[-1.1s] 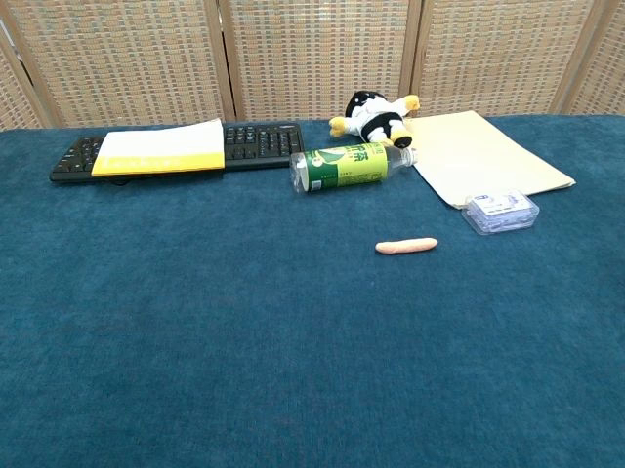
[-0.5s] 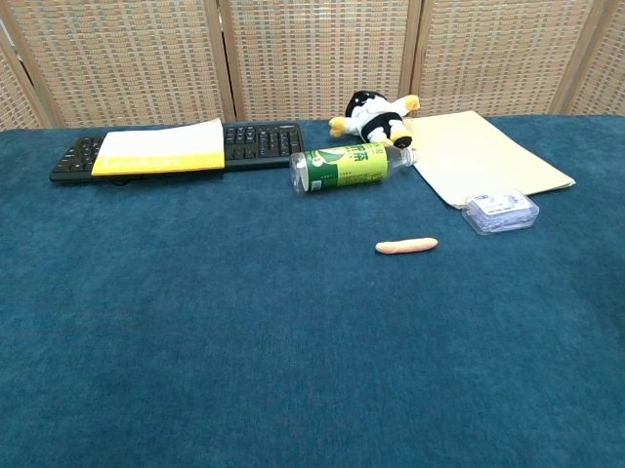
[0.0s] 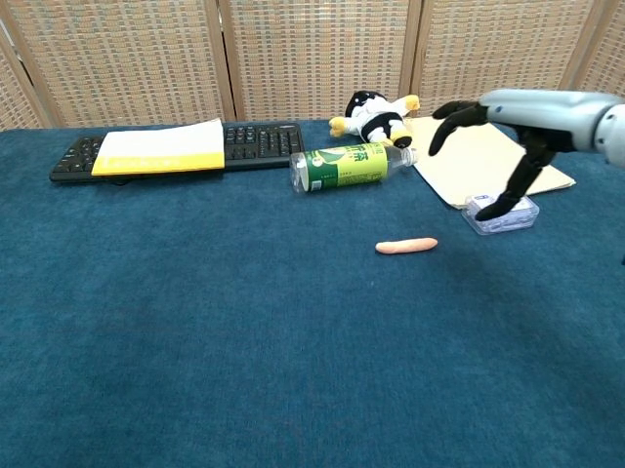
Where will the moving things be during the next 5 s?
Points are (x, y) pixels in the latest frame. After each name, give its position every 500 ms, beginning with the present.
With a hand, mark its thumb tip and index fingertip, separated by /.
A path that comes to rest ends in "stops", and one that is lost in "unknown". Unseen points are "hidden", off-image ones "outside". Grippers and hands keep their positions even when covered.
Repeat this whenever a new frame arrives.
peach-colored clay stick: (406, 246) (406, 246) (406, 246) (406, 245) (395, 236) (375, 222) (302, 176) (264, 173) (254, 180) (248, 175) (245, 177)
left robot hand: outside outside outside outside outside outside outside outside (152, 167)/(190, 111) (203, 175)/(231, 140) (215, 174)/(235, 148)
right robot hand: (478, 217)/(432, 153) (430, 240)/(410, 207) (412, 253)/(401, 234) (410, 253)/(403, 239) (401, 242)/(397, 229) (381, 228)/(380, 215) (306, 184)/(310, 171) (265, 181)/(272, 169) (255, 189)/(263, 177) (250, 184)/(257, 172) (247, 185)/(254, 174)

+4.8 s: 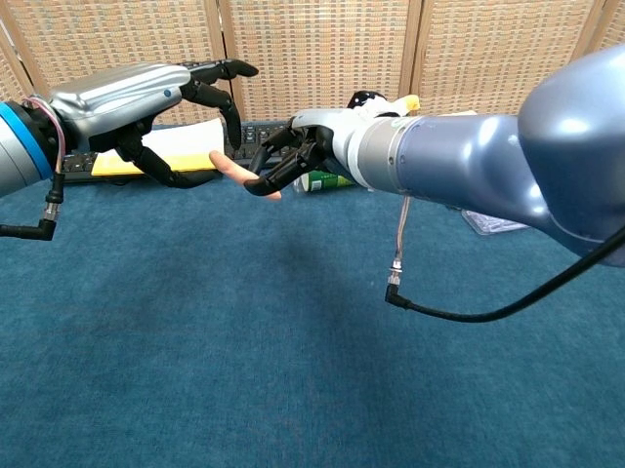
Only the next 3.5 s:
peach-colored clay stick: (244, 175) (246, 178) (249, 177) (248, 178) (249, 178) (253, 171) (266, 164) (346, 191)
left robot hand: (214, 175)/(236, 147) (217, 173)/(233, 150) (227, 180)/(244, 159) (232, 174)/(240, 163) (232, 170)/(239, 161) (224, 157)/(229, 149) (191, 130)/(197, 124) (114, 75)/(119, 70)
right robot hand: (246, 184)/(253, 174) (248, 187)/(255, 175) (251, 185)/(258, 175) (249, 188)/(256, 177) (252, 188)/(258, 178) (274, 189)/(278, 179) (316, 191)/(320, 181) (368, 182)/(371, 173)

